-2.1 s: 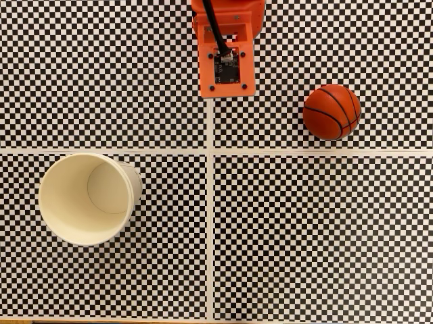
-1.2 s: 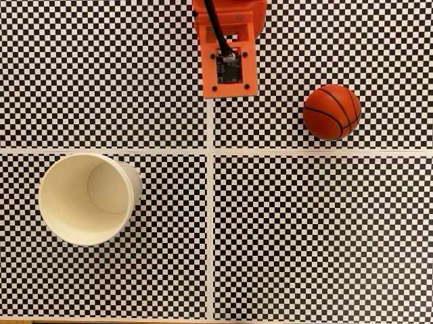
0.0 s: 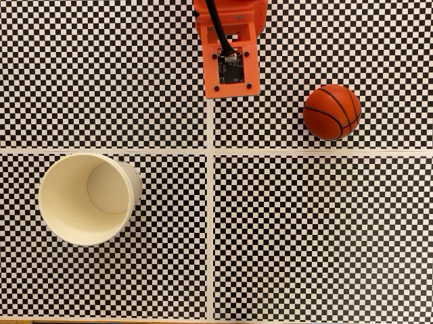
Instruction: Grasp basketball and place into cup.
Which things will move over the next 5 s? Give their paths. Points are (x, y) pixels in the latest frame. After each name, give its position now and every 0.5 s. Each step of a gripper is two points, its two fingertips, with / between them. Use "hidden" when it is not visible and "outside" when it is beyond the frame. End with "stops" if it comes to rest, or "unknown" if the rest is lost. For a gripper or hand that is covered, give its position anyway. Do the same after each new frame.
orange robot gripper: (223, 73)/(237, 72) (226, 63)/(241, 63) (229, 54)/(244, 53) (233, 45)/(248, 44) (268, 64)/(285, 63) (298, 83)/(322, 79) (309, 101)/(358, 88) (273, 103)/(357, 88) (272, 106)/(358, 94) (271, 110)/(358, 100) (272, 116)/(361, 107)

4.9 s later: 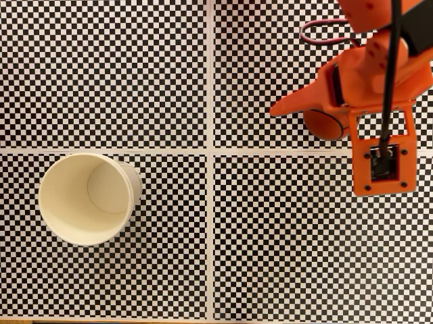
small orange basketball: (332, 112) (334, 113) (336, 110) (346, 117) (346, 141) (323, 180) (228, 204) (135, 219) (58, 211) (26, 196) (48, 196)
orange robot gripper: (271, 113)/(359, 105) (284, 121)/(363, 110) (304, 122)/(360, 113) (320, 126)/(363, 120) (317, 151)/(364, 146) (290, 189)/(343, 190) (193, 212)/(252, 221) (98, 221)/(160, 240) (23, 215)/(78, 238) (3, 202)/(41, 227) (17, 201)/(64, 222)

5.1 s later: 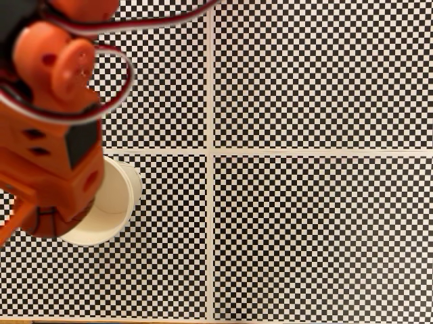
small orange basketball: (53, 196) (63, 200) (57, 207) (56, 206) (57, 203) (70, 206) hidden (105, 193) stops
orange robot gripper: (20, 201)/(69, 221) (30, 205)/(77, 225) (23, 213)/(72, 232) (17, 217)/(72, 232) (15, 222)/(76, 235) (30, 226)/(92, 240) (27, 202)/(98, 241) (32, 181)/(102, 223) (77, 134)/(136, 162) (121, 86)/(170, 100) (165, 82)/(204, 88)

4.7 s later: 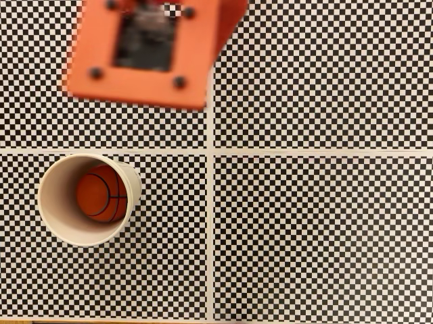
orange robot gripper: (139, 67)/(184, 76) (182, 92)/(216, 96) (225, 117)/(249, 117) (207, 116)/(229, 117) (204, 119)/(224, 120) (208, 125)/(225, 125) (210, 120)/(227, 120) (211, 96)/(227, 96) (218, 81)/(233, 80) (225, 76)/(239, 75) (229, 75)/(243, 74)

